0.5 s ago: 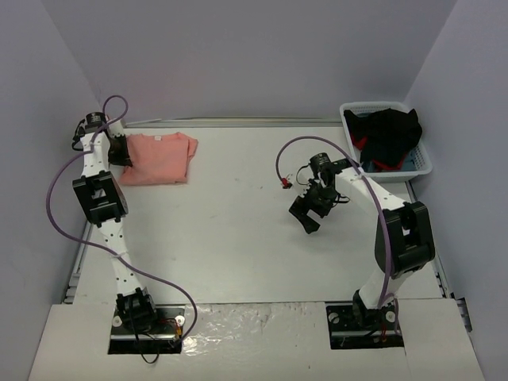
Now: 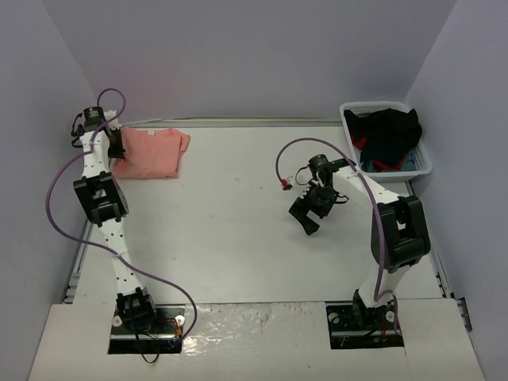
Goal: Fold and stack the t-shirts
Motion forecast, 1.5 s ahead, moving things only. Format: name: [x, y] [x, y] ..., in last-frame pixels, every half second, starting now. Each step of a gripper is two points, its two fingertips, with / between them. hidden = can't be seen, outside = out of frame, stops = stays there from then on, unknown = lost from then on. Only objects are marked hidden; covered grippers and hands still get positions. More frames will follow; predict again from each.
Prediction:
robot's left gripper: [121, 158]/[123, 157] [117, 157]/[119, 156] [110, 157]/[120, 155] [89, 117]/[109, 115]
robot's right gripper: [308, 234]/[320, 214] [307, 234]/[320, 215] [308, 234]/[320, 215] [306, 222]/[322, 203]

